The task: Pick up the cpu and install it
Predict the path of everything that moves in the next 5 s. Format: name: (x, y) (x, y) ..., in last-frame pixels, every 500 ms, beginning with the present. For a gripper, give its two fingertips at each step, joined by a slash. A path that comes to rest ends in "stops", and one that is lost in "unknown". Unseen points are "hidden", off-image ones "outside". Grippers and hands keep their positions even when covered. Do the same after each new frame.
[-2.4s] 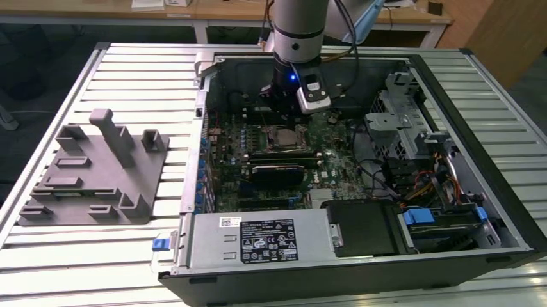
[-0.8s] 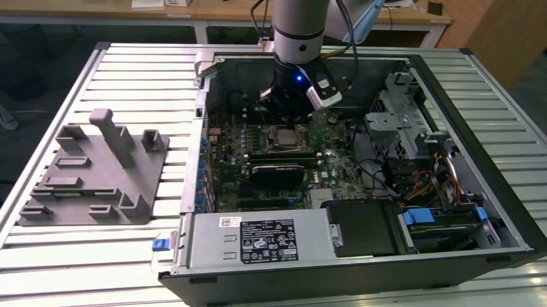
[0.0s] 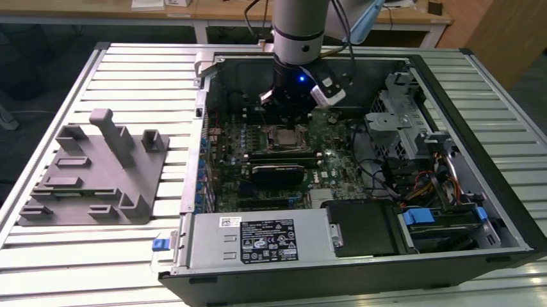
gripper: (289, 127)/(289, 127) (289, 129)/(289, 129) (289, 130)/(288, 131) (288, 131)/(288, 131) (283, 132)/(282, 132) (278, 132)/(278, 132) (276, 133)/(276, 133) (276, 133)/(276, 134) stops

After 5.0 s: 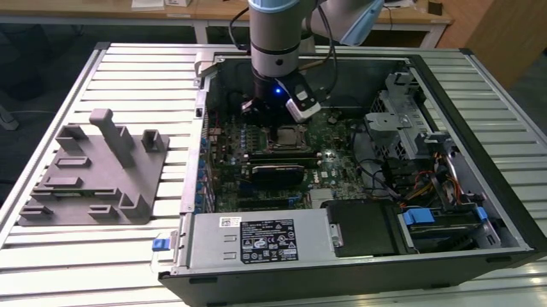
gripper: (273, 136)/(272, 136) (273, 136)/(272, 136) (273, 137)/(272, 137) (272, 137)/(272, 137) (271, 137)/(271, 137) (271, 136)/(271, 136) (272, 135)/(271, 135) (272, 132)/(271, 133) (272, 131)/(272, 131) (279, 131)/(278, 131) (286, 131)/(285, 132)

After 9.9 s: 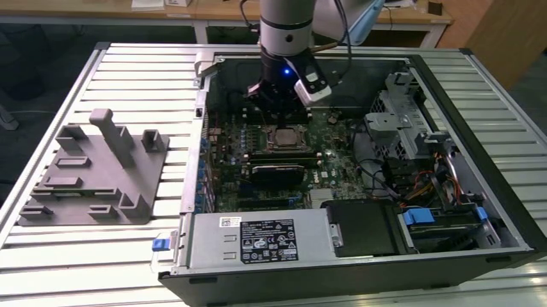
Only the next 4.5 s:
gripper: (280, 125)/(280, 125) (279, 125)/(278, 125) (276, 125)/(276, 125) (274, 125)/(274, 125) (271, 125)/(271, 125) (269, 125)/(268, 125) (265, 125)/(265, 125) (262, 125)/(262, 125) (259, 125)/(259, 125) (256, 125)/(256, 125)

